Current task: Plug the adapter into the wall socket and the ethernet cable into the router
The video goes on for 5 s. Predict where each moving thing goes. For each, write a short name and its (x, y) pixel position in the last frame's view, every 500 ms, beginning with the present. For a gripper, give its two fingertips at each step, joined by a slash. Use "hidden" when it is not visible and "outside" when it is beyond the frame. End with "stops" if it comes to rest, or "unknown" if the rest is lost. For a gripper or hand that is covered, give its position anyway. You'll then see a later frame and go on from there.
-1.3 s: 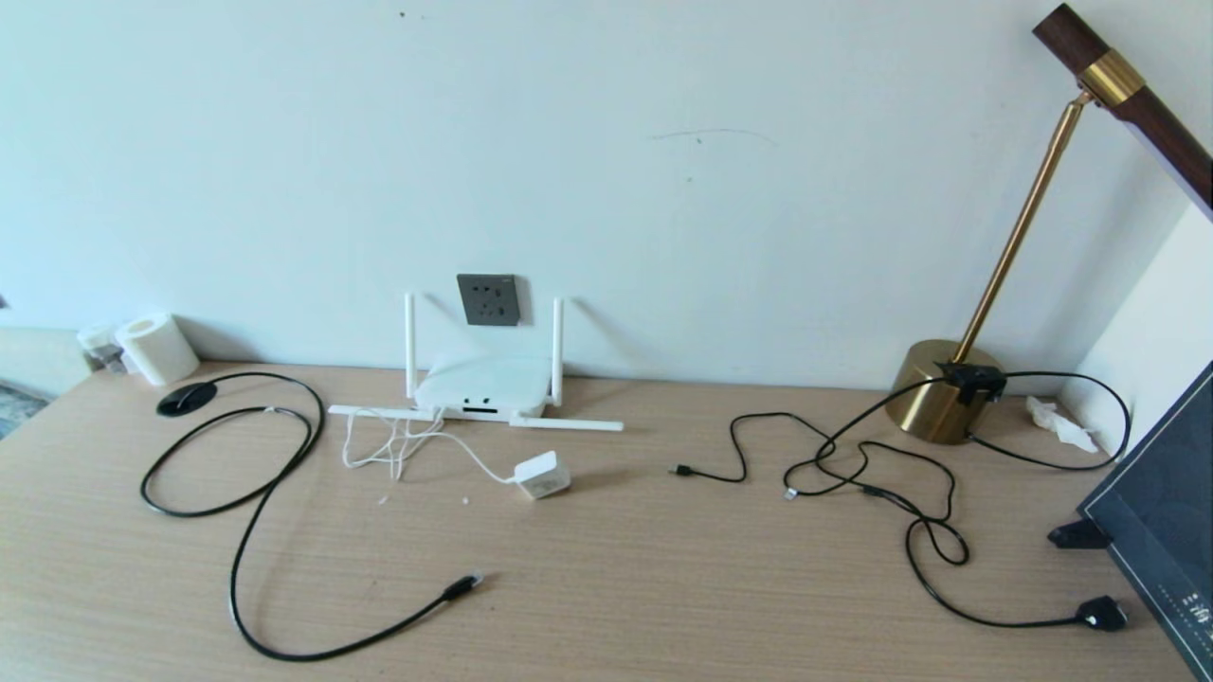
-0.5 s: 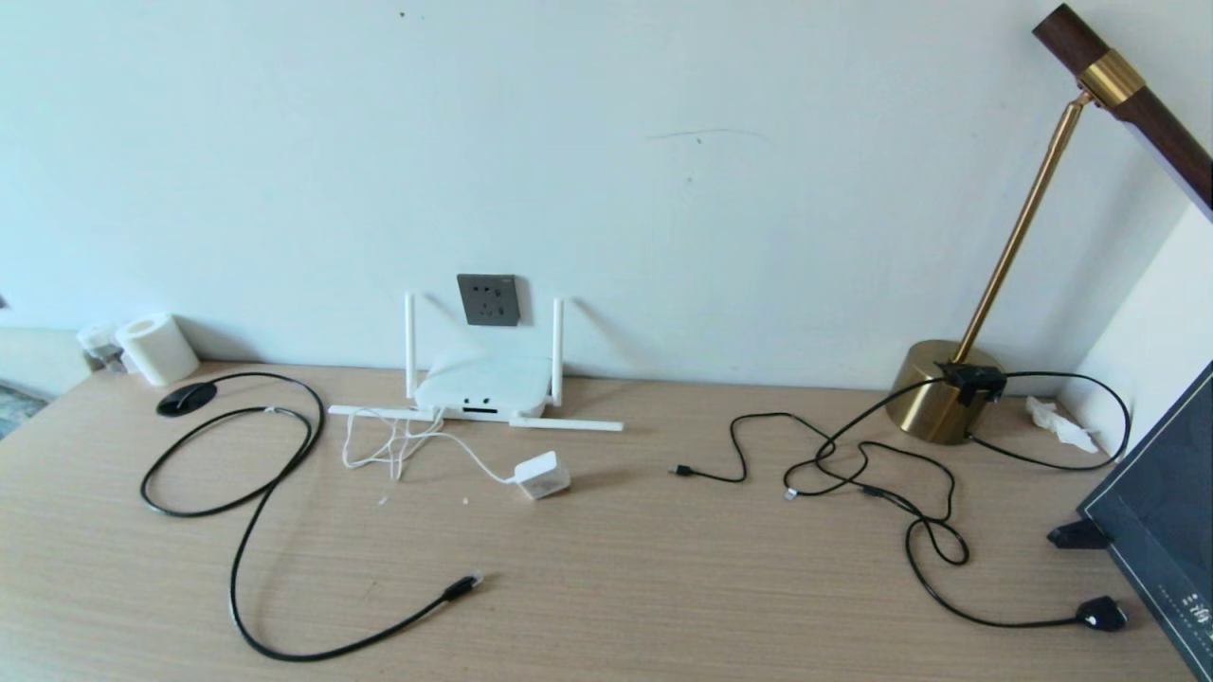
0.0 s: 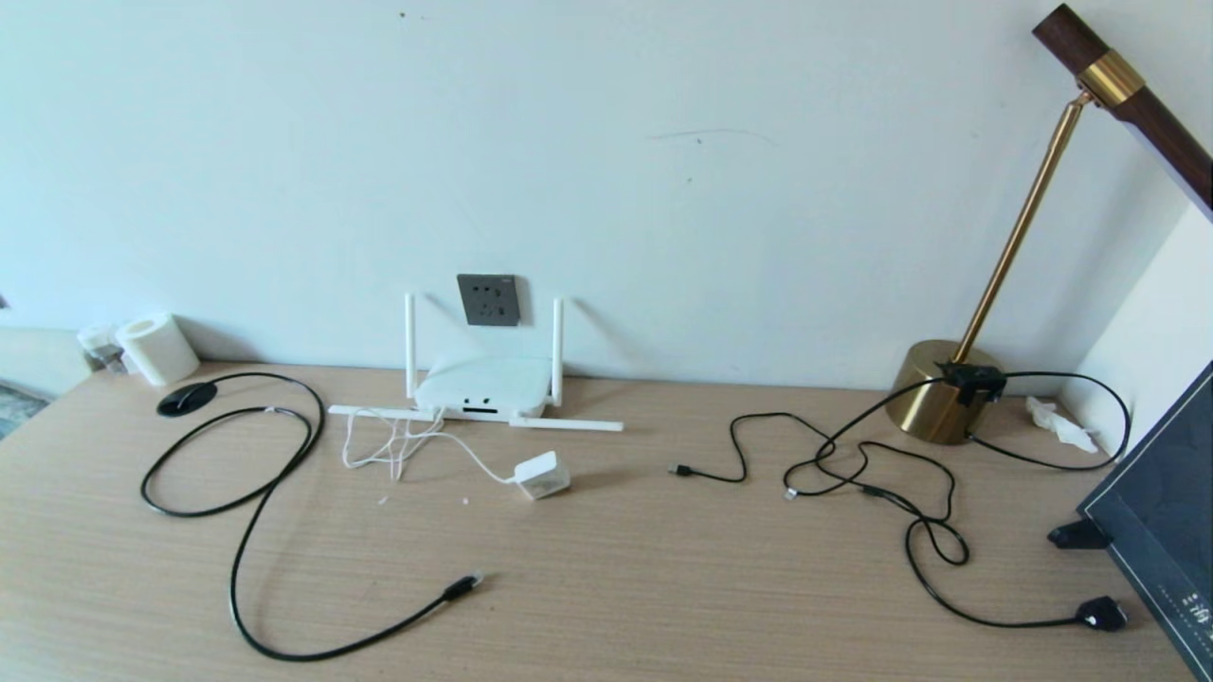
white power adapter: (542, 475) (542, 475) (542, 475) (542, 475) (542, 475) (542, 475) (542, 475) (542, 475) (542, 479) (521, 456) (347, 392)
robot's left gripper: outside (141, 649)/outside (318, 535)/(300, 662) (437, 381)/(411, 472) (499, 406)/(480, 486) (533, 431)/(515, 508) (545, 439)/(538, 511) (561, 451)/(560, 511) (563, 467)/(562, 486) (548, 451)/(548, 472) (408, 359)/(417, 379)

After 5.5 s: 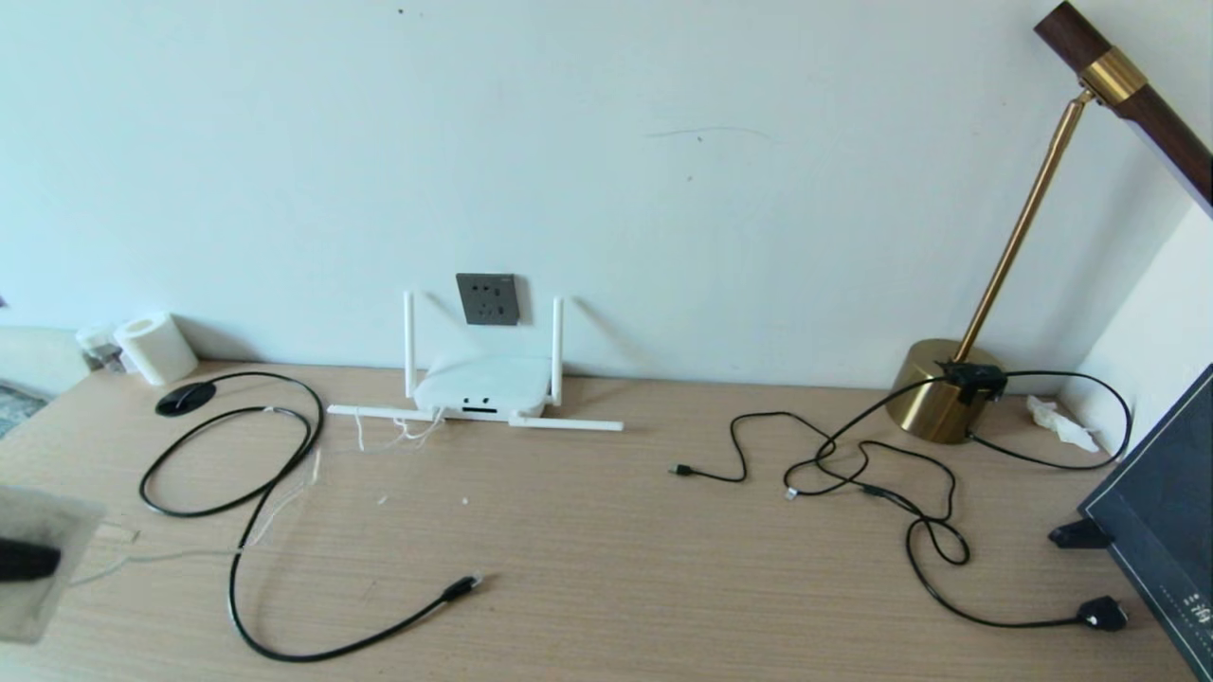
white power adapter: (27, 563) (119, 440) (277, 419) (346, 374) (415, 330) (437, 319) (451, 314) (461, 309) stops
robot's left gripper: (51, 534)/(67, 540) (146, 429)/(167, 416) (287, 409)/(308, 403) (397, 359)/(419, 357) (429, 317)/(450, 317) (452, 310)/(472, 311) (464, 302)/(484, 304) (472, 289)/(492, 291) stops

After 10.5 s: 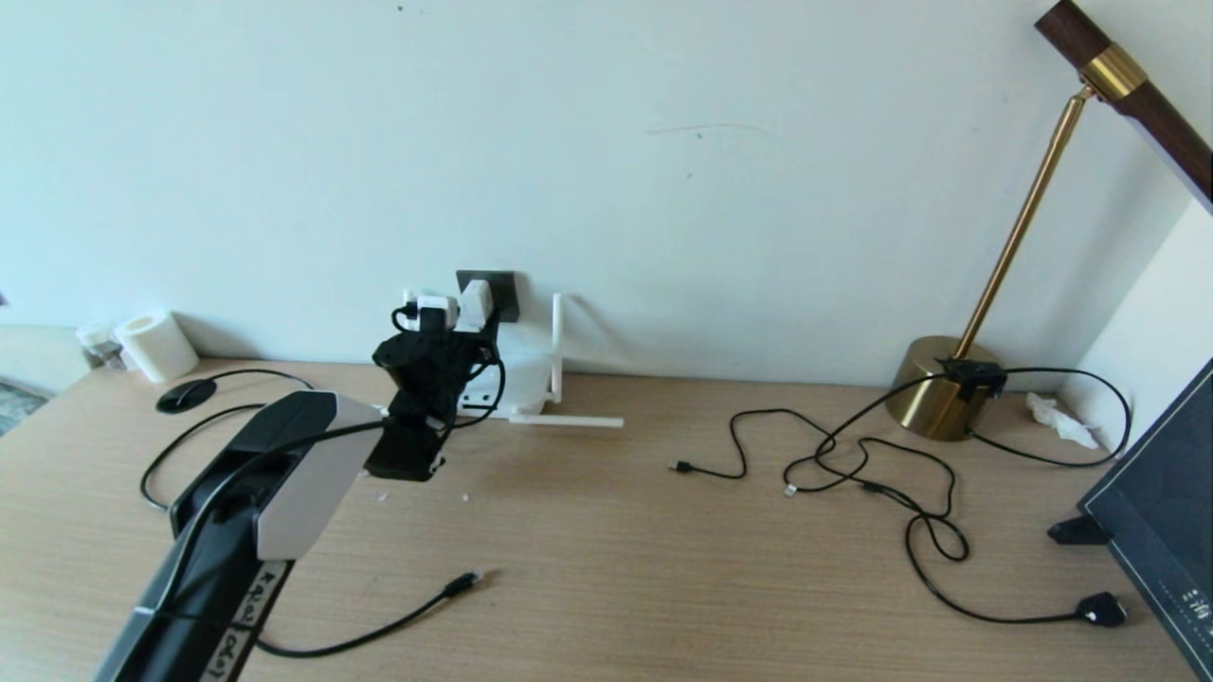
robot's left gripper: (469, 292)/(507, 295) (458, 287)/(514, 293) (440, 301)/(498, 310) (390, 305)/(393, 306) (321, 667)/outside (356, 592)/outside (428, 540)/(433, 640) (422, 566)/(417, 669) (427, 552)/(422, 652) (433, 536)/(432, 627) (437, 533)/(437, 622)

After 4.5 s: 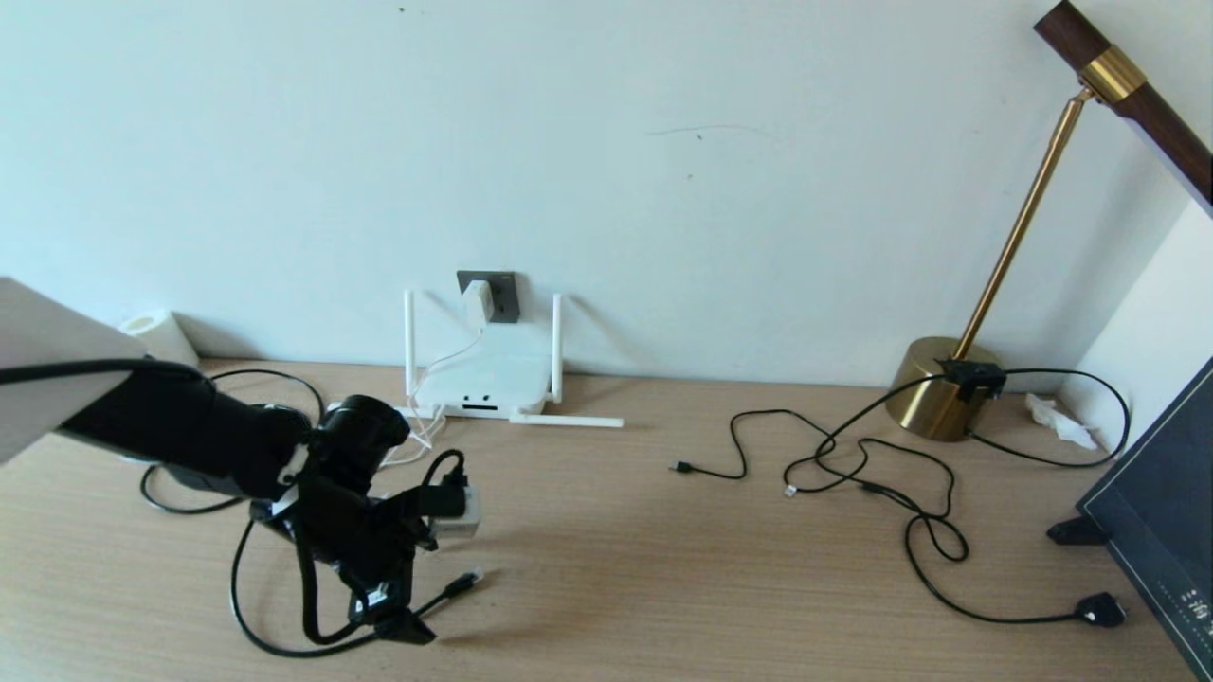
black ethernet cable: (269, 500) (269, 500) (269, 500) (266, 500) (260, 500) (254, 500) (254, 497) (254, 494) (272, 478) (304, 448) (313, 420)
robot's left gripper: (433, 537)/(432, 628) (437, 533)/(437, 622) (436, 554)/(436, 608) (430, 604)/(430, 607) (437, 565)/(437, 569) (378, 576)/(379, 582) (309, 665)/(309, 671) (305, 658)/(306, 665) (427, 502)/(428, 506) (494, 472)/(494, 477) (508, 396)/(509, 400)

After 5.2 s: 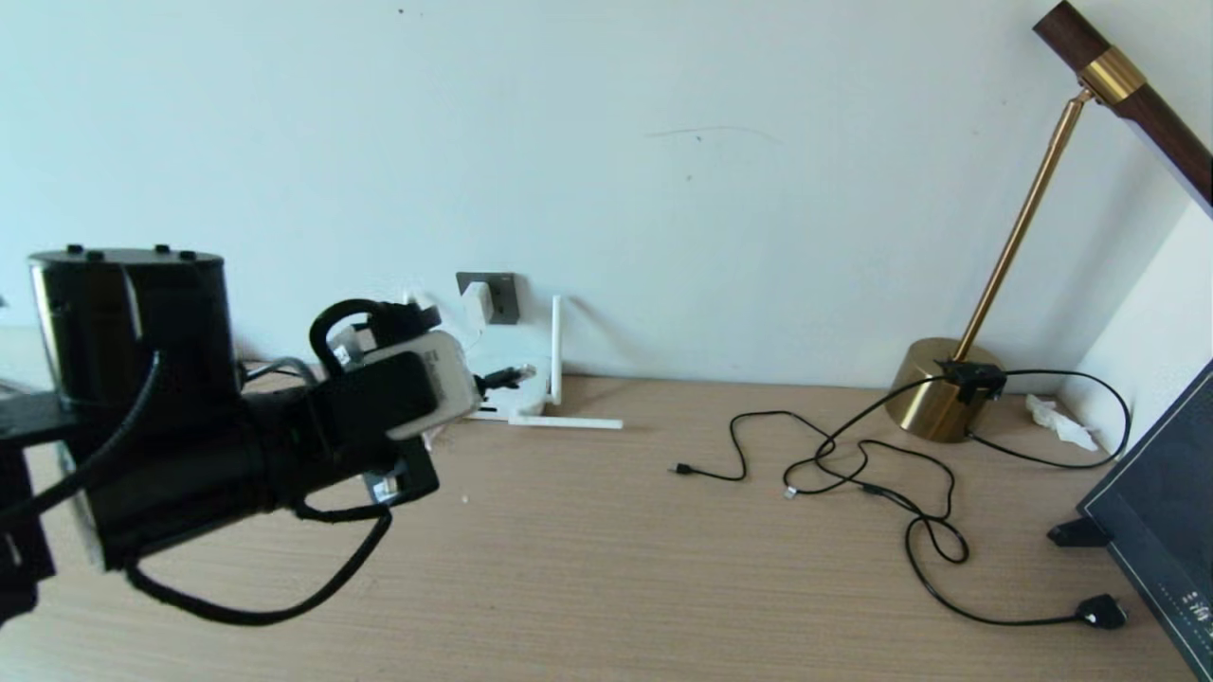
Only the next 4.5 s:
black ethernet cable: (307, 407) (297, 398) (318, 398) (371, 388) (397, 390) (473, 386) (517, 400) (531, 394) stops
robot's left gripper: (476, 369)/(478, 372) (443, 345)/(445, 348) (501, 344)/(503, 348) (595, 332)/(597, 336) (644, 345)/(645, 349) (772, 357)/(773, 361) (850, 399)/(850, 404) (857, 387)/(857, 392) (865, 381)/(865, 386) (866, 382)/(866, 387)
robot's right gripper: outside outside outside outside (1049, 404)/(1063, 434) (917, 371)/(942, 420) (915, 375)/(939, 423) (911, 375)/(935, 425) (892, 361)/(913, 413) (885, 370)/(908, 422)

